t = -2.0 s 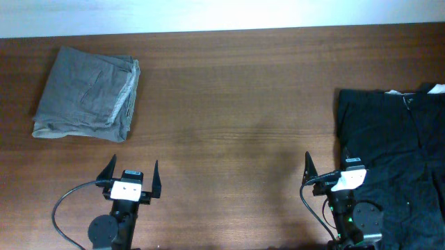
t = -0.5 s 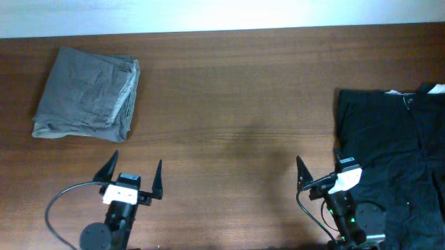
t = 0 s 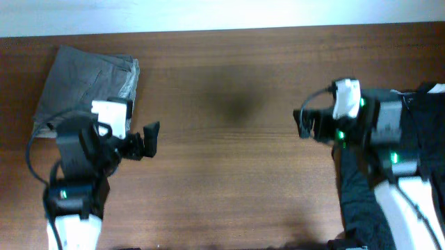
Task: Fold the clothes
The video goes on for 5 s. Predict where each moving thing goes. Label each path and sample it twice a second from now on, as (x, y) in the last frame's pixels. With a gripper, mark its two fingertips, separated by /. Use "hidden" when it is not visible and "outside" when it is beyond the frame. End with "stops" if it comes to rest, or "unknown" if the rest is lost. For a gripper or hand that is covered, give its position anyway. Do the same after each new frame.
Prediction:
black shorts: (407, 170) (407, 170) (407, 170) (369, 162) (306, 147) (294, 152) (269, 150) (237, 142) stops
robot's left gripper: (120, 121)/(157, 127) (127, 110)/(162, 115) (128, 108)/(163, 113) (128, 105)/(162, 110) (119, 95)/(155, 100) (195, 101)/(202, 104) (205, 112)/(205, 112) (123, 98)/(140, 98) (144, 92)/(168, 97) (146, 92)/(170, 97) (144, 88)/(169, 93)
robot's right gripper: (296, 114)/(329, 110) (332, 87)/(361, 100) (333, 94)/(354, 105) (356, 68)/(356, 69) (201, 79)/(222, 70) (261, 69)/(287, 62) (268, 82)/(292, 77) (296, 89)/(316, 91) (336, 131)/(356, 136) (341, 119)/(359, 125) (362, 118)/(363, 118)

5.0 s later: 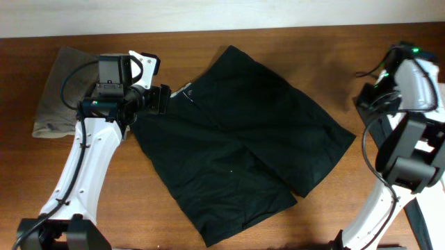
black shorts: (237, 142) (237, 142) (228, 138) (229, 138) (230, 138) (230, 138) (252, 135) (252, 135) (252, 138) (230, 144) (233, 143)
robot's left gripper: (144, 88)/(169, 93) (176, 88)/(190, 92) (144, 98)/(148, 97) (181, 88)/(193, 91) (181, 96)/(194, 100) (170, 57)/(192, 64) (158, 68)/(184, 76) (147, 108)/(159, 110) (155, 124)/(155, 124) (134, 142)/(134, 142) (118, 121)/(134, 119)
robot's right gripper: (362, 118)/(363, 118) (322, 66)/(327, 68) (311, 83)/(319, 85) (327, 126)/(344, 138) (340, 110)/(345, 115) (334, 111)/(342, 116) (368, 73)/(379, 81) (339, 69)/(351, 76) (327, 83)/(340, 90) (316, 106)/(325, 109) (338, 90)/(342, 92)

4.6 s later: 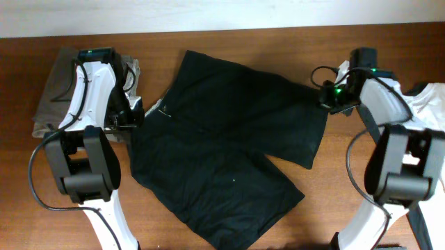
black shorts: (224, 145) (235, 143) (237, 138) (212, 125) (212, 125) (219, 126) (235, 129) (247, 130) (248, 125) stops
robot's left gripper: (133, 145)/(133, 145) (128, 102)/(143, 100) (204, 87)/(208, 89) (162, 86)/(162, 86) (165, 92)/(165, 92) (165, 93)/(165, 93) (165, 94)/(165, 94) (154, 85)/(167, 86) (167, 136)/(179, 138) (169, 141)/(180, 142) (164, 121)/(178, 122)
robot's right gripper: (317, 105)/(317, 105) (342, 80)/(348, 84) (300, 64)/(310, 66) (291, 121)/(300, 123) (275, 112)/(289, 128) (300, 114)/(305, 120) (302, 118)/(302, 119) (347, 109)/(356, 121) (329, 159)/(331, 159) (343, 124)/(357, 133) (303, 184)/(315, 190)

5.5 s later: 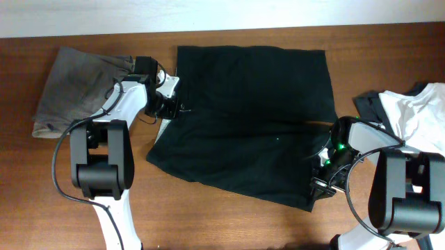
black shorts: (249, 124) (244, 123) (243, 123) (243, 123) (243, 123) (243, 123) (244, 123) (245, 124) (245, 122) (240, 118) (231, 121)
robot's left gripper: (177, 114)/(180, 114) (155, 108)/(168, 109) (142, 133)/(158, 133) (144, 161)/(158, 160) (137, 157)/(153, 149) (153, 165)/(163, 156) (154, 158)/(154, 158) (159, 155)/(159, 155) (159, 155)/(159, 155) (159, 156)/(159, 156) (132, 167)/(132, 167)
robot's right gripper: (310, 200)/(310, 200) (308, 197)/(321, 203) (308, 185)/(322, 195) (300, 195)/(313, 207) (300, 195)/(313, 207) (300, 195)/(313, 207) (302, 194)/(318, 207) (292, 206)/(303, 217) (299, 211)/(299, 211) (313, 188)/(313, 188) (343, 140)/(343, 140)

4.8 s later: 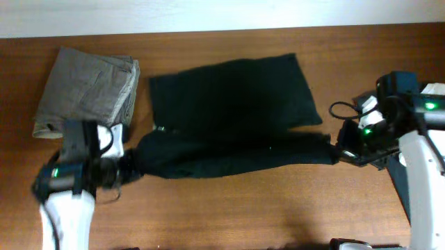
black shorts: (232, 119) (231, 125) (228, 126) (226, 125) (226, 125) (223, 124) (219, 122) (227, 124) (240, 126) stops
robot's left gripper: (146, 165)/(146, 165) (141, 140)/(141, 140) (115, 130)/(144, 122) (127, 131)/(144, 128) (137, 119)/(153, 117) (142, 112)/(155, 112) (118, 111)/(139, 105) (152, 160)/(154, 160) (146, 126)/(153, 125) (183, 152)/(187, 153) (184, 123)/(189, 124)
robot's right gripper: (334, 156)/(334, 156) (324, 90)/(324, 90) (303, 78)/(315, 85) (303, 110)/(317, 114) (276, 83)/(290, 83) (283, 81)/(283, 81) (282, 98)/(295, 102) (310, 157)/(310, 157) (318, 125)/(324, 128) (255, 96)/(256, 97) (283, 103)/(284, 104)

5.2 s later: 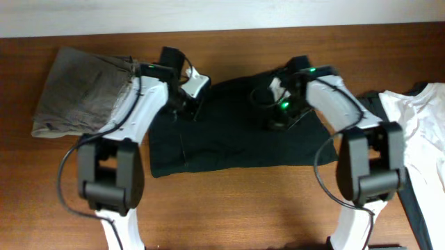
black shorts: (240, 126) (238, 124) (240, 124) (240, 128) (242, 131) (245, 133) (245, 133) (244, 134) (227, 139) (179, 134) (199, 142)
robot's left gripper: (200, 116)/(204, 118) (156, 108)/(163, 109) (193, 152)/(201, 153) (185, 159)/(192, 160) (203, 119)/(206, 120) (158, 90)/(166, 91) (149, 155)/(164, 148) (168, 152)/(173, 148) (143, 157)/(143, 157) (136, 98)/(136, 98) (205, 113)/(207, 113)
robot's right gripper: (263, 130)/(265, 130) (300, 151)/(301, 152) (266, 121)/(268, 121) (292, 99)/(294, 100) (273, 151)/(274, 151) (286, 132)/(296, 134) (266, 128)/(268, 129) (259, 141)/(259, 141) (261, 136)/(261, 136) (262, 120)/(263, 121) (275, 129)/(277, 129)

